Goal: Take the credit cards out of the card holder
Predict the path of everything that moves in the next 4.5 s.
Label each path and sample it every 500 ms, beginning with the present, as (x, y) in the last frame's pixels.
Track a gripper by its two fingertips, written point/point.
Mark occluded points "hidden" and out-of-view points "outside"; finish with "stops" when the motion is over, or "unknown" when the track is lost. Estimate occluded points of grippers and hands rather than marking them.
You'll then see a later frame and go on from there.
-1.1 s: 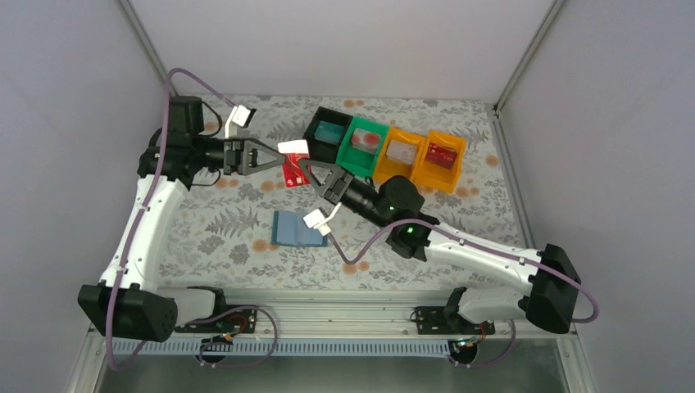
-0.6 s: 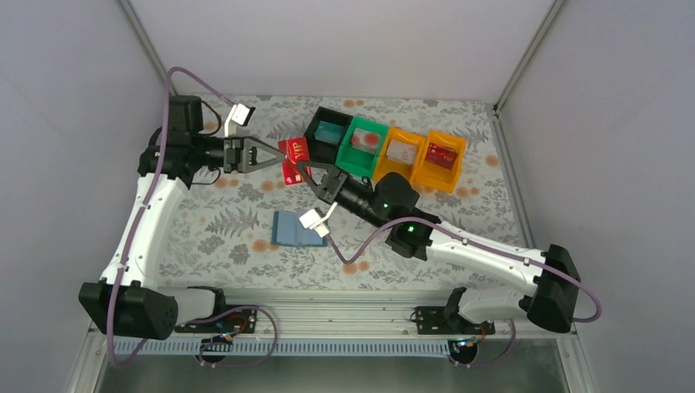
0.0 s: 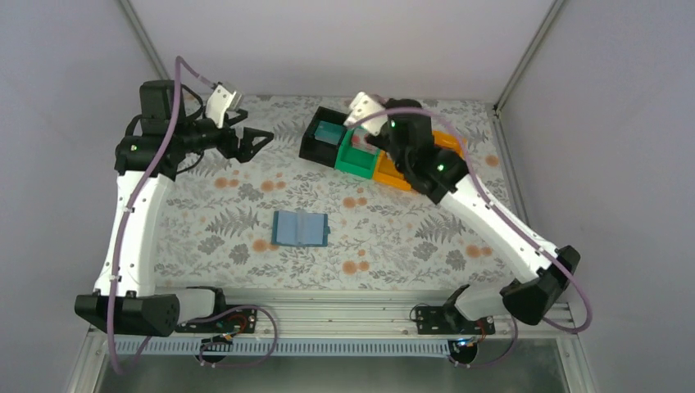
robot's left gripper: (247, 114)/(273, 136) (243, 137)/(270, 155) (245, 137)/(271, 156) (246, 138)/(271, 156) (248, 140)/(272, 158) (249, 141)/(272, 159) (249, 142)/(272, 160) (225, 139)/(255, 153) (206, 181)/(241, 185) (213, 168)/(247, 173)
robot's right gripper: (379, 103)/(380, 102) (438, 142)/(439, 141) (444, 147)/(445, 147) (447, 148)/(448, 147) (442, 150)/(460, 136) (439, 149)/(463, 129) (436, 143)/(461, 124) (420, 118)/(455, 105) (428, 177)/(460, 176) (429, 174)/(460, 174)

